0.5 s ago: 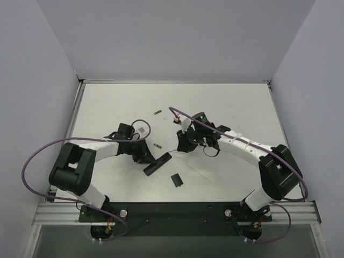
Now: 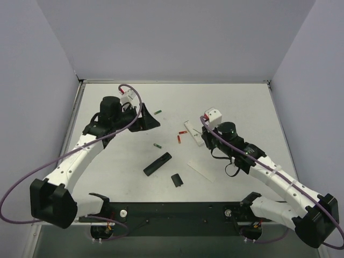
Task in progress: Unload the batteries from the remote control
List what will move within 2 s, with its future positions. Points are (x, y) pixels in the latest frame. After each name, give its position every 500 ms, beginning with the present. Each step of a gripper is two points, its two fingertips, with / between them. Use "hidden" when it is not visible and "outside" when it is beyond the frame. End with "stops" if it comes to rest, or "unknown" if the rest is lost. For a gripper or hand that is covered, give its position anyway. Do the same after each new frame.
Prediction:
thin clear-handled screwdriver: (204, 135) hidden hidden (211, 144) (211, 144)
robot's left gripper: (148, 126)/(160, 124) (132, 125)/(147, 126) (129, 125)/(145, 126) (130, 125)/(146, 127) (135, 123)/(148, 128)
robot's right gripper: (202, 135)/(204, 134) (221, 141)/(223, 140) (213, 147)/(215, 147) (206, 141)/(225, 141) (216, 131)/(236, 129)

